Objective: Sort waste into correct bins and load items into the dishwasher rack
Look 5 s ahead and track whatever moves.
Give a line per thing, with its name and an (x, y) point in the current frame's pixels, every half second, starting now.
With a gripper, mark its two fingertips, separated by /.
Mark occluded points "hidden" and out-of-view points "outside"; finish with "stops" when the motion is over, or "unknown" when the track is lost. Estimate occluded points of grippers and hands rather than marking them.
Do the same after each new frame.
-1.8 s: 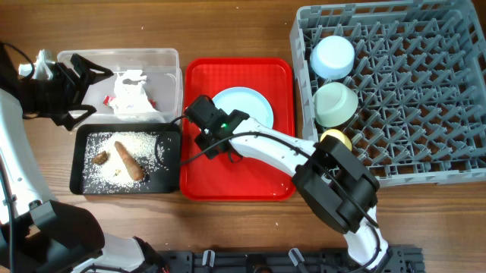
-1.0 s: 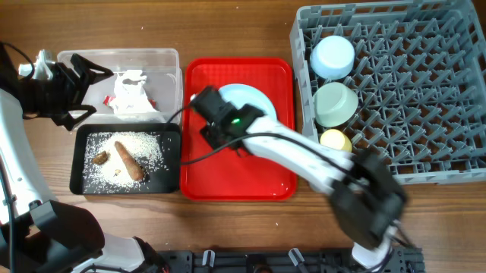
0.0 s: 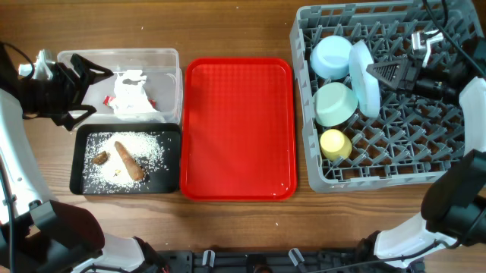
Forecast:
light blue plate: (364, 79) (365, 89) stops
robot's right gripper: (367, 68)/(367, 68) (373, 71)/(378, 76) (387, 25)/(404, 37) (272, 64)/(309, 50) (265, 67)/(301, 55) (269, 67)/(306, 53) (332, 128)/(380, 104) (338, 144)/(382, 126) (327, 143)/(366, 133) (332, 144)/(372, 136) (330, 146)/(372, 135)

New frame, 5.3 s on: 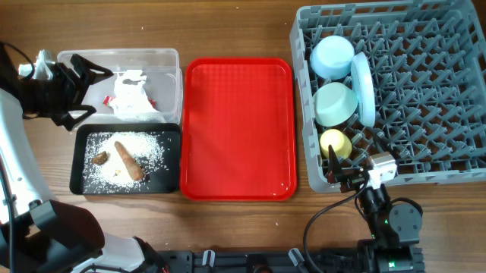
robot's left gripper: (96, 108)/(113, 75) (96, 108)/(113, 75) (126, 100)/(150, 74) (168, 142)/(204, 151) (171, 158)/(205, 182) (147, 131)/(187, 149) (140, 137)/(178, 144) (138, 140)/(176, 144) (132, 142)/(173, 147) (121, 144)/(163, 145) (121, 144)/(163, 145)

